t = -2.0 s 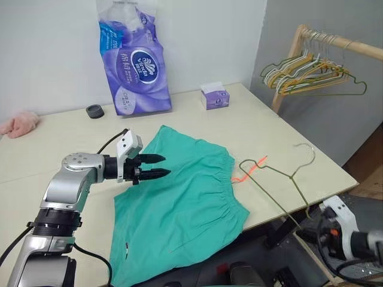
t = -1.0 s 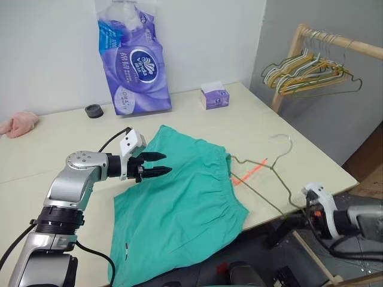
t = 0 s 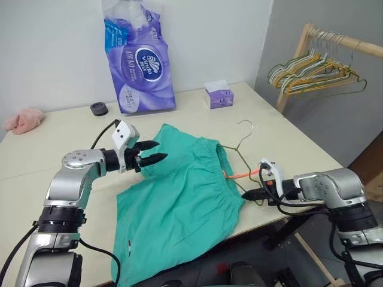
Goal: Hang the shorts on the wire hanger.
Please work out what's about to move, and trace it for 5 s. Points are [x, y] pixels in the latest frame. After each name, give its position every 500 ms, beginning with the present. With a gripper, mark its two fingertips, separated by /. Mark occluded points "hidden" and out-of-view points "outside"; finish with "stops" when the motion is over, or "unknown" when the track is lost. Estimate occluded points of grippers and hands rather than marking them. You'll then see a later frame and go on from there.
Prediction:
teal shorts with orange drawstring: [176, 203] [172, 197] [170, 200] [167, 204] [166, 204] [168, 202] [168, 201] [168, 200] [172, 199] [177, 199] [181, 200]
olive green wire hanger: [233, 166] [212, 149] [197, 159] [194, 163] [196, 163] [202, 157] [199, 149] [198, 146] [195, 145] [188, 152] [185, 161]
left gripper: [160, 143]/[168, 155] [147, 102]/[162, 122] [169, 132]/[169, 160] [170, 154]/[168, 176] [168, 166]/[169, 168] [172, 163]/[173, 164] [173, 157]/[173, 159] [173, 155]/[173, 156] [170, 155]/[170, 156] [163, 161]/[163, 163] [156, 167]/[156, 169]
right gripper: [241, 196]/[242, 197] [233, 174]/[233, 176] [228, 175]/[228, 178] [226, 176]/[226, 178] [228, 174]/[227, 178] [274, 161]/[268, 185] [241, 180]/[227, 197] [230, 187]/[219, 197] [229, 184]/[228, 186] [237, 176]/[236, 177] [243, 174]/[241, 176]

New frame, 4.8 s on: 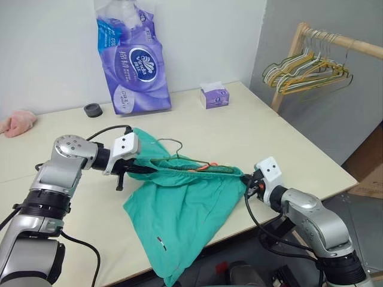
teal shorts with orange drawstring: [180, 200] [184, 199] [189, 196] [195, 198] [196, 198] [197, 199] [197, 199] [201, 200] [204, 202] [209, 205] [212, 207]
olive green wire hanger: [184, 161] [187, 161] [199, 161] [204, 167] [206, 168] [206, 169] [206, 164] [209, 164] [213, 163] [217, 167] [218, 169]
left gripper: [157, 169]/[157, 171] [155, 163]/[155, 165] [171, 163]/[171, 165] [177, 169]/[177, 171] [180, 170]/[180, 172] [181, 172]/[181, 174] [180, 157]/[187, 173] [175, 153]/[183, 168] [169, 149]/[178, 162] [166, 154]/[171, 160] [170, 159]/[171, 165]
right gripper: [241, 176]/[240, 178] [245, 171]/[244, 173] [230, 161]/[230, 164] [247, 157]/[239, 184] [242, 161]/[233, 184] [232, 169]/[230, 177] [232, 172]/[231, 176] [236, 175]/[235, 179] [240, 179]/[239, 182] [246, 185]/[245, 188] [248, 187]/[247, 190]

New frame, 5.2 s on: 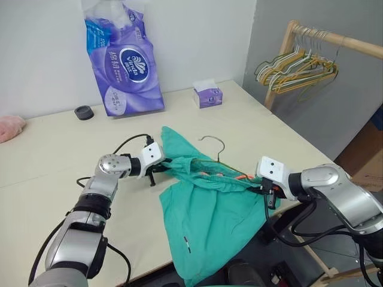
teal shorts with orange drawstring: [212, 207] [230, 209] [279, 195] [338, 167] [368, 154] [380, 149] [381, 151] [381, 153] [382, 159] [381, 167] [382, 188]
olive green wire hanger: [217, 169] [248, 165] [307, 148] [374, 117] hidden hidden hidden hidden hidden hidden hidden
left gripper: [172, 160]/[172, 169] [173, 150]/[177, 162] [222, 146]/[226, 162] [271, 125]/[276, 143] [277, 117]/[285, 135] [284, 111]/[293, 130] [295, 106]/[304, 125] [305, 102]/[315, 121] [272, 113]/[280, 132] [177, 147]/[182, 164] [122, 166]/[127, 184]
right gripper: [248, 187]/[247, 190] [272, 192]/[271, 195] [322, 181]/[321, 183] [382, 154]/[381, 157] outside outside outside outside outside [260, 128]/[236, 141] [245, 139]/[225, 152]

